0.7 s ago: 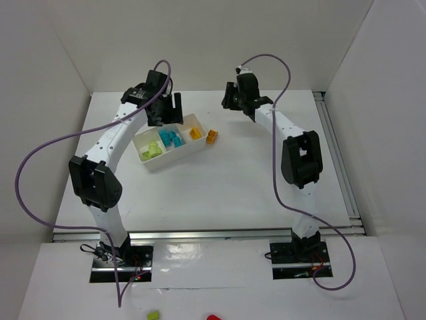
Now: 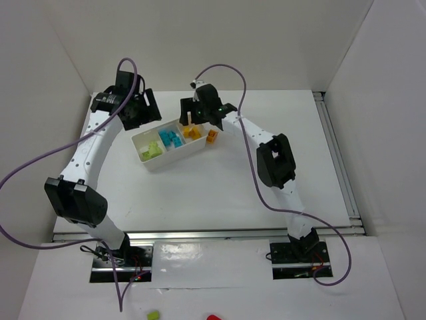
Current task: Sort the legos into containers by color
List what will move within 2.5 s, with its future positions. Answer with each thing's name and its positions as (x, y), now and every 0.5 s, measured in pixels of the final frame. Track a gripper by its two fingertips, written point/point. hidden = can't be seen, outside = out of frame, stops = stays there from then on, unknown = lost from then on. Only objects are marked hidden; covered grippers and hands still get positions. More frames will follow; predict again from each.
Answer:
orange lego brick: (212, 137) (212, 137) (212, 137) (209, 133) (200, 123) (190, 118)
robot's left gripper: (139, 125)/(158, 119) (151, 127)/(171, 123) (150, 127)/(170, 123) (145, 123)/(165, 120) (139, 122)/(159, 117) (138, 121)/(159, 116)
robot's right gripper: (180, 122)/(196, 119) (213, 112)/(231, 118) (205, 123)/(220, 131) (213, 134)/(220, 137) (219, 121)/(227, 125) (182, 107)/(197, 110)

